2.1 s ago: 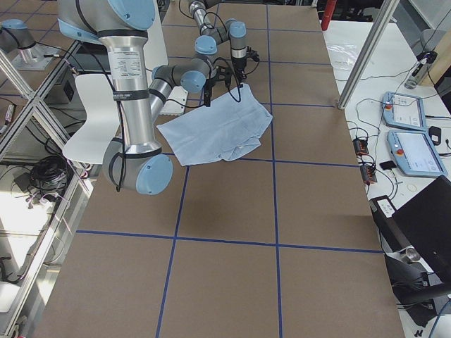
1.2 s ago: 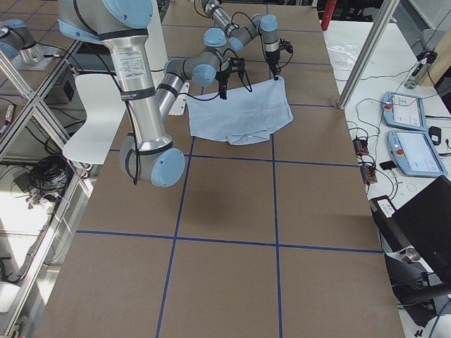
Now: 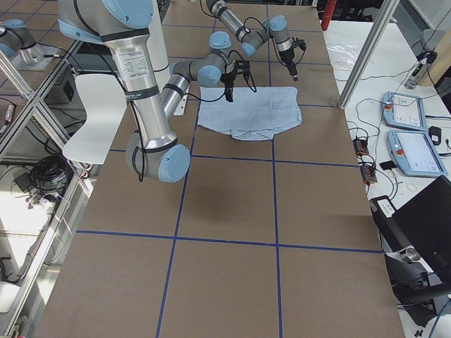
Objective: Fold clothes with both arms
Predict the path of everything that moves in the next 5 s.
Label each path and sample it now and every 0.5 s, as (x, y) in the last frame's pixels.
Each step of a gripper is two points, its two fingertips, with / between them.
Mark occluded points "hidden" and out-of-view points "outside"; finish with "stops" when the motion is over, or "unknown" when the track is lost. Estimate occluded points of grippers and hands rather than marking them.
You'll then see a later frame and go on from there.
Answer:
robot's left gripper: (292, 76)/(295, 81) (277, 64)/(280, 69) (243, 66)/(247, 69) (215, 81)/(219, 85) (203, 86)/(207, 91) (203, 89)/(206, 93) (203, 90)/(206, 94) (204, 91)/(205, 93) (207, 91)/(207, 91) stops
robot's right gripper: (232, 87)/(231, 101) (229, 89)/(229, 103) (226, 89)/(225, 103) (225, 88)/(225, 103) (225, 88)/(225, 102) (225, 88)/(225, 102) (225, 88)/(225, 102) (225, 88)/(225, 102) (224, 89)/(223, 103) (218, 93)/(213, 106) (214, 103)/(205, 114)

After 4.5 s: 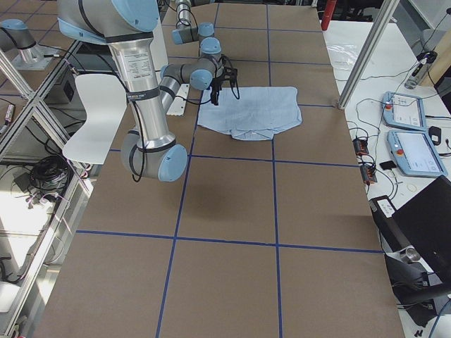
light blue shirt: (250, 112) (250, 112) (250, 112) (250, 112) (250, 112) (250, 112) (251, 112) (252, 111) (254, 111) (242, 107) (236, 105)
robot's left gripper: (209, 90)/(209, 90) (209, 90)/(210, 90) (210, 90)/(210, 90) (210, 90)/(210, 90) (211, 90)/(211, 90) (211, 90)/(211, 90) (211, 90)/(211, 90) (213, 89)/(213, 89) (211, 81)/(211, 81) (201, 65)/(201, 65) (199, 58)/(199, 58)
robot's right gripper: (217, 94)/(212, 107) (214, 104)/(205, 115) (211, 110)/(203, 120) (207, 113)/(199, 123) (206, 114)/(198, 124) (206, 115)/(198, 124) (204, 118)/(200, 123) (203, 117)/(203, 117) (207, 105)/(207, 105) (196, 88)/(196, 88) (197, 83)/(197, 83)

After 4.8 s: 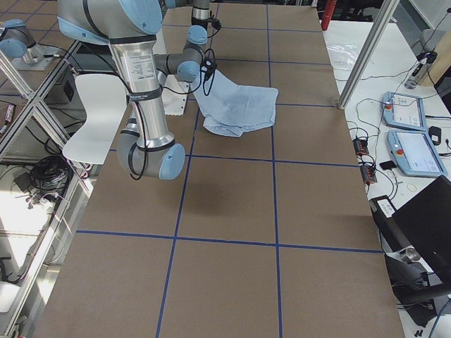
light blue shirt: (235, 104) (238, 105) (242, 107) (246, 108) stops
robot's left gripper: (198, 58)/(198, 58) (213, 61)/(213, 61) (245, 64)/(245, 64) (262, 73)/(262, 73) (266, 77)/(266, 77) (266, 78)/(266, 78) (264, 74)/(269, 78) (266, 66)/(271, 72) (267, 51)/(270, 58) (269, 47)/(271, 54) (268, 47)/(271, 54)
robot's right gripper: (192, 82)/(192, 82) (214, 89)/(214, 89) (233, 97)/(233, 98) (248, 104)/(248, 104) (260, 106)/(260, 106) (262, 107)/(262, 107) (266, 101)/(263, 108) (266, 95)/(262, 108) (257, 94)/(256, 107) (263, 96)/(264, 107) (274, 101)/(276, 111)

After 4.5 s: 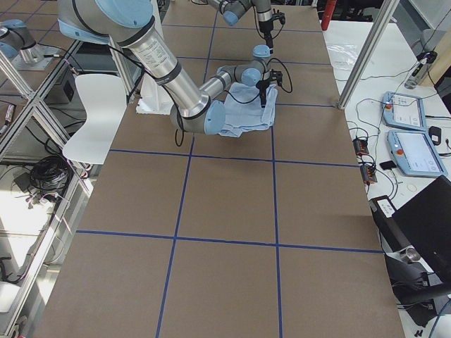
robot's left gripper: (269, 47)/(271, 54) (268, 47)/(271, 54) (269, 46)/(271, 53) (269, 33)/(270, 40) (270, 6)/(267, 14) outside outside outside/(249, 2) stops
robot's right gripper: (263, 97)/(264, 108) (276, 101)/(278, 111) (290, 101)/(293, 111) (296, 117)/(301, 129) (290, 147)/(299, 162) (266, 185)/(274, 205) (254, 203)/(259, 226) (252, 206)/(256, 230) (249, 210)/(252, 234) (243, 216)/(242, 242) (237, 207)/(233, 232)

